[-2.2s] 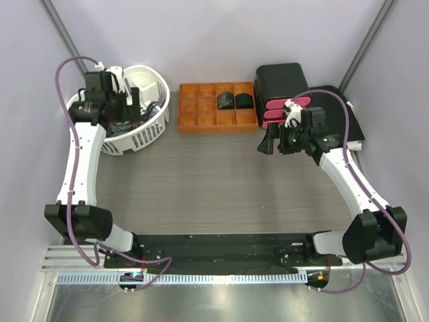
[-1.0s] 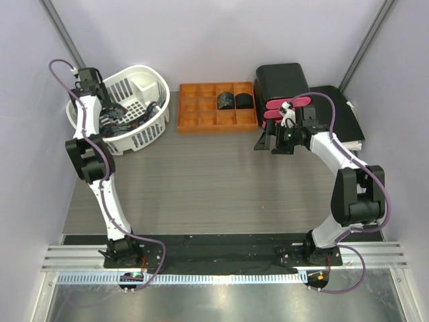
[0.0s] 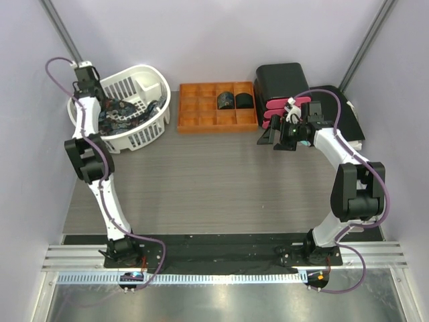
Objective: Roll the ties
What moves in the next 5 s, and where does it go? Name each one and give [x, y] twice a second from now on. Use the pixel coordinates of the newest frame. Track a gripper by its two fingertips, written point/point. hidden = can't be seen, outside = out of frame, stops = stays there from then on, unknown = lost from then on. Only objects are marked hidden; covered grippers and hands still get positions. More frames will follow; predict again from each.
dark floral tie: [123, 117] [121, 106] [161, 66] [208, 111] [228, 191] [228, 191] [228, 191] [227, 188] [238, 171] [257, 159] [259, 171]
robot's left gripper: [99, 99]/[99, 99] [99, 71]/[99, 71] [144, 16]/[144, 16] [176, 45]/[186, 49] [155, 148]/[172, 157] [157, 158]/[174, 167] [156, 159]/[173, 168] [155, 162]/[172, 170] [154, 155]/[172, 162] [192, 165]/[204, 178] [213, 131]/[222, 145]
robot's right gripper: [258, 143]/[273, 148] [258, 142]/[273, 147] [262, 134]/[278, 137] [268, 131]/[286, 132] [264, 159]/[279, 155] [228, 179]/[236, 173] [221, 178]/[229, 171] [222, 180]/[222, 180] [236, 137]/[236, 136] [268, 131]/[268, 131] [271, 137]/[272, 136]

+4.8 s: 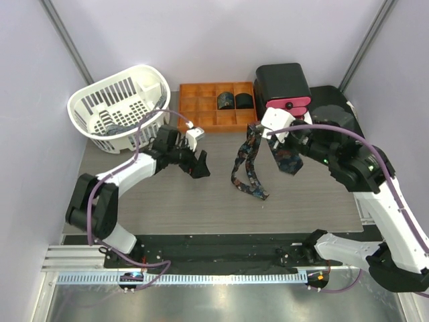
dark floral tie: [264, 160] [255, 183] [261, 211] [260, 213] [259, 209] [261, 202] [264, 197] [271, 197] [258, 201] [258, 201] [261, 196]
robot's left gripper: [199, 163]/[210, 173] [220, 126]/[224, 141] [239, 163]/[237, 181] [269, 183]/[267, 198] [255, 185]/[256, 187] [200, 135]/[200, 135] [177, 172]/[177, 172] [162, 174]/[168, 173] [160, 172]/[176, 175] [168, 163]/[180, 176] [173, 167]/[180, 184]
robot's right gripper: [274, 129]/[275, 129] [259, 155]/[259, 155] [287, 207]/[287, 206] [285, 205]/[285, 204] [287, 204]/[287, 204] [302, 197]/[302, 196] [311, 209]/[311, 209] [313, 208]/[310, 191] [295, 205]/[295, 183] [297, 223]/[294, 202] [297, 202]/[297, 188]

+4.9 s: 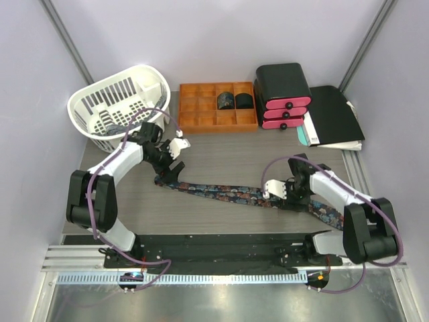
dark floral tie: [261, 199] [261, 189] [260, 190] [259, 190] [258, 191] [259, 191] [259, 191] [259, 193] [262, 191] [267, 189] [272, 190]
robot's left gripper: [169, 166]/[177, 182] [183, 171]/[187, 189] [192, 175]/[195, 194] [192, 178]/[195, 194] [193, 187]/[194, 194] [196, 182]/[197, 200] [196, 183]/[196, 200] [193, 182]/[195, 197] [164, 182]/[166, 195] [156, 185]/[159, 200] [157, 188]/[160, 202]
robot's right gripper: [297, 211]/[297, 197] [286, 191]/[285, 171] [266, 200]/[265, 180] [263, 197]/[263, 184] [265, 199]/[265, 186] [256, 200]/[256, 179] [254, 196]/[253, 184] [256, 197]/[255, 187] [255, 192]/[256, 179] [226, 170]/[232, 157] [185, 187]/[187, 186]

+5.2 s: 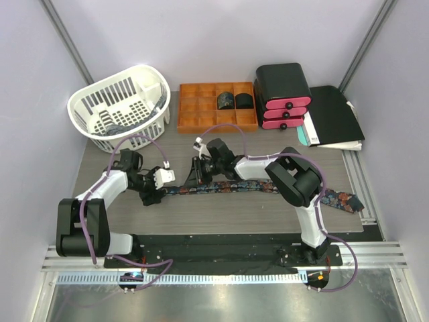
dark floral tie: [274, 191] [274, 191] [274, 191] [275, 191] [276, 191] [278, 190] [282, 190] [284, 189] stops
robot's left gripper: [157, 187]/[160, 201] [154, 184]/[157, 197] [155, 185]/[157, 198] [155, 187]/[156, 198] [159, 182]/[159, 188] [178, 185]/[178, 189] [178, 186]/[178, 190] [182, 181]/[183, 186] [183, 180]/[183, 184] [183, 178]/[184, 182] [182, 174]/[184, 184]
robot's right gripper: [184, 186]/[186, 186] [187, 188]/[188, 188] [180, 188]/[181, 188] [173, 190]/[174, 190] [173, 190]/[174, 190] [173, 188]/[175, 189] [182, 181]/[185, 182] [181, 178]/[185, 180] [181, 179]/[185, 182] [182, 178]/[186, 181] [185, 180]/[185, 180]

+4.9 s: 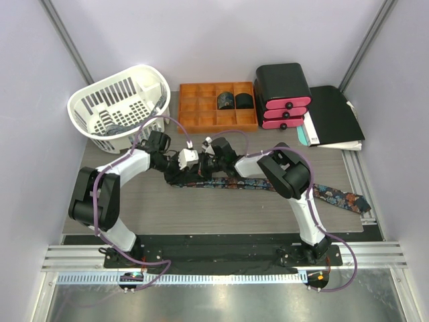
robot's left gripper: [184, 176]/[185, 183] [173, 170]/[175, 184] [179, 175]/[179, 188] [179, 183]/[178, 185] [177, 179]/[176, 190] [178, 175]/[179, 186] [183, 177]/[184, 180] [189, 177]/[189, 180] stops
robot's right gripper: [184, 180]/[185, 180] [189, 181]/[190, 181] [190, 181]/[190, 181] [189, 180]/[189, 180] [192, 180]/[192, 180] [194, 179]/[195, 179] [192, 178]/[195, 180] [193, 177]/[196, 179] [195, 174]/[197, 177] [195, 169]/[199, 173] [198, 176]/[199, 177]

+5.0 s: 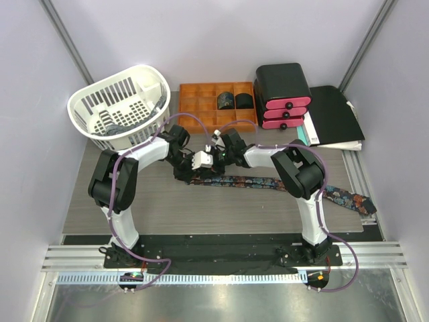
dark floral tie: [292, 188] [293, 188] [293, 188] [294, 189] [294, 189] [292, 190] [290, 190] [288, 190] [285, 187] [283, 181] [283, 180]
robot's right gripper: [197, 175]/[199, 176] [202, 178]/[202, 178] [203, 179]/[203, 179] [201, 177]/[201, 177] [201, 179]/[202, 179] [214, 169]/[217, 170] [219, 182]/[223, 182] [234, 186]/[241, 172] [265, 194]/[268, 176] [300, 184]/[303, 169] [333, 184]/[332, 170]

